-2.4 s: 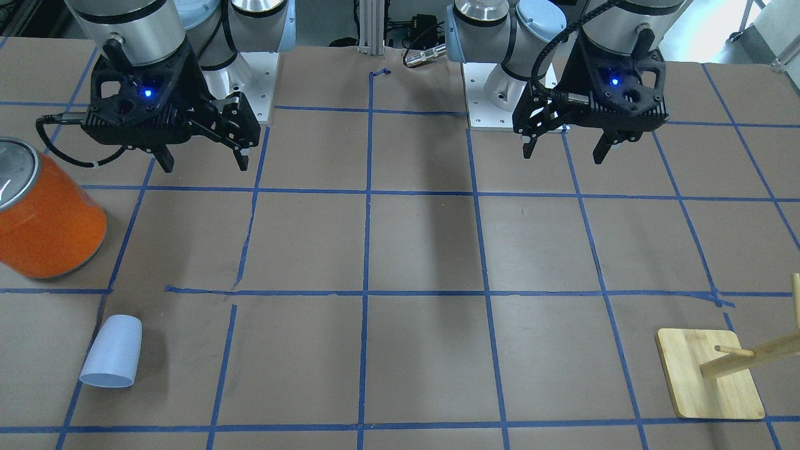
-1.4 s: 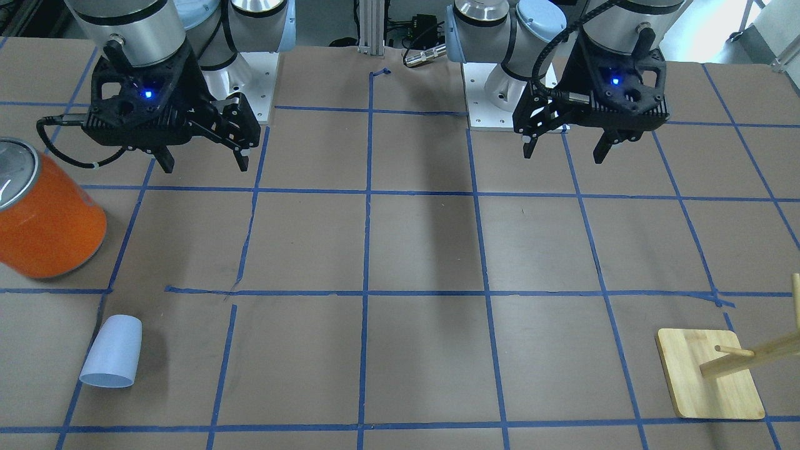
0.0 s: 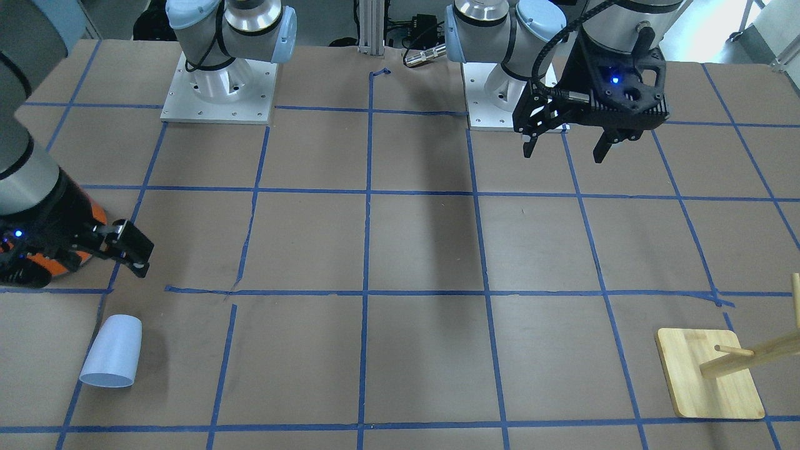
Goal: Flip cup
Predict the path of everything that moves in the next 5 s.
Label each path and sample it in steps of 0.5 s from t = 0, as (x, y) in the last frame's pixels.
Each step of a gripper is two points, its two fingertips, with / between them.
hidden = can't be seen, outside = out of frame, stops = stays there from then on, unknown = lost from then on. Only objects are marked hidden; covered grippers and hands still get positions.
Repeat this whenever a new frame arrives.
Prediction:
light blue cup: (112, 351) (112, 351) (114, 352) (146, 352) (186, 351) (328, 320) (380, 302) (399, 300) stops
robot's left gripper: (593, 162)/(523, 157) (593, 162)/(523, 157) (593, 162)/(523, 157) (593, 162)/(523, 157) (593, 162)/(523, 157) (593, 162)/(524, 157) (595, 161)/(525, 156) (593, 161)/(524, 156) (587, 161)/(518, 155) (588, 162)/(520, 156) (578, 173)/(513, 166)
robot's right gripper: (131, 268)/(70, 261) (132, 329)/(79, 325) (146, 337)/(97, 335) (143, 339)/(103, 338) (199, 330)/(155, 343) (328, 290)/(298, 323) (376, 279)/(372, 316) (393, 278)/(394, 313) (389, 273)/(390, 315) (374, 246)/(369, 291) (296, 213)/(265, 261)

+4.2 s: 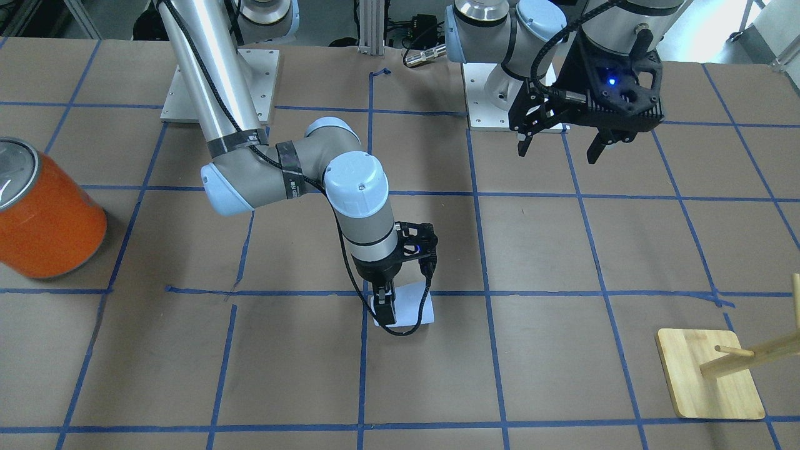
light blue cup: (402, 304) (402, 304) (402, 304) (402, 304) (402, 304) (402, 304) (402, 304) (401, 304) (399, 304) (412, 307) (453, 313)
robot's left gripper: (586, 161)/(518, 155) (589, 162)/(521, 156) (566, 187)/(505, 179) (508, 258)/(458, 247) (454, 281)/(416, 270) (442, 294)/(408, 285) (430, 298)/(400, 290) (416, 291)/(389, 284) (400, 290)/(391, 288) (396, 292)/(394, 291) (442, 306)/(439, 306)
robot's right gripper: (385, 269)/(385, 312) (361, 234)/(351, 280) (266, 202)/(225, 249) (219, 175)/(153, 208) (219, 152)/(148, 165) (216, 161)/(148, 155) stops

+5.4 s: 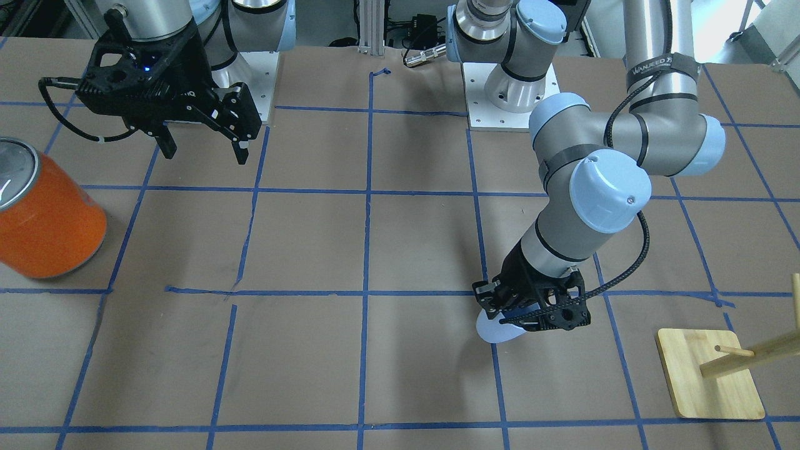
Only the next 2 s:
light blue cup: (504, 319) (536, 340) (558, 354) stops
robot's left gripper: (507, 317)/(504, 317) (538, 343)/(535, 342) (542, 348)/(539, 348) (552, 346)/(532, 344) (588, 300)/(527, 295)

